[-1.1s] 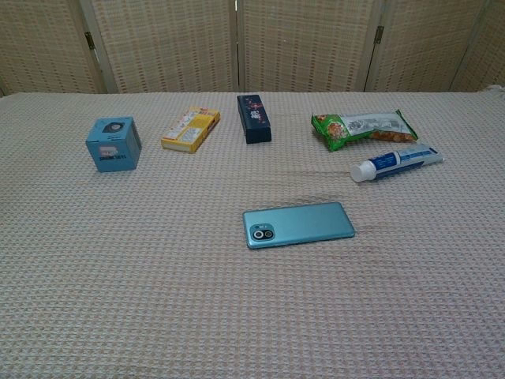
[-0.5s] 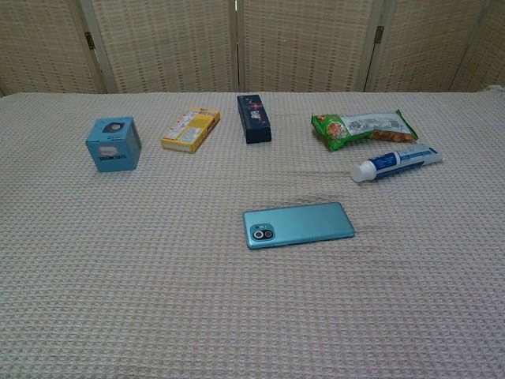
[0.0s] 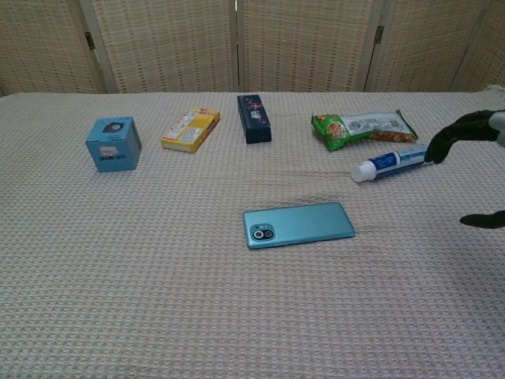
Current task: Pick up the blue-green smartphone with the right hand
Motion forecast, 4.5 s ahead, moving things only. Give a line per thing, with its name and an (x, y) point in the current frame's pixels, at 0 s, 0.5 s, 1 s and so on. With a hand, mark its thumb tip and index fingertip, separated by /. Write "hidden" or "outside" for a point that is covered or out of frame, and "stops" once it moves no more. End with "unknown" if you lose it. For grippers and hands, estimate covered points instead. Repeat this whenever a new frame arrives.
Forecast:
blue-green smartphone: (298, 225) (298, 225) (297, 224) (290, 220) (288, 218) (285, 202) (282, 188) (284, 185) (289, 191) (289, 195)
right robot hand: (461, 220)/(436, 163) (348, 239)/(324, 194) (324, 241)/(302, 201) (316, 236)/(296, 201) (315, 233)/(293, 202) (315, 209)/(293, 192) (312, 183)/(293, 178) (311, 170)/(297, 169) (337, 151)/(324, 145) (377, 126)/(357, 111)

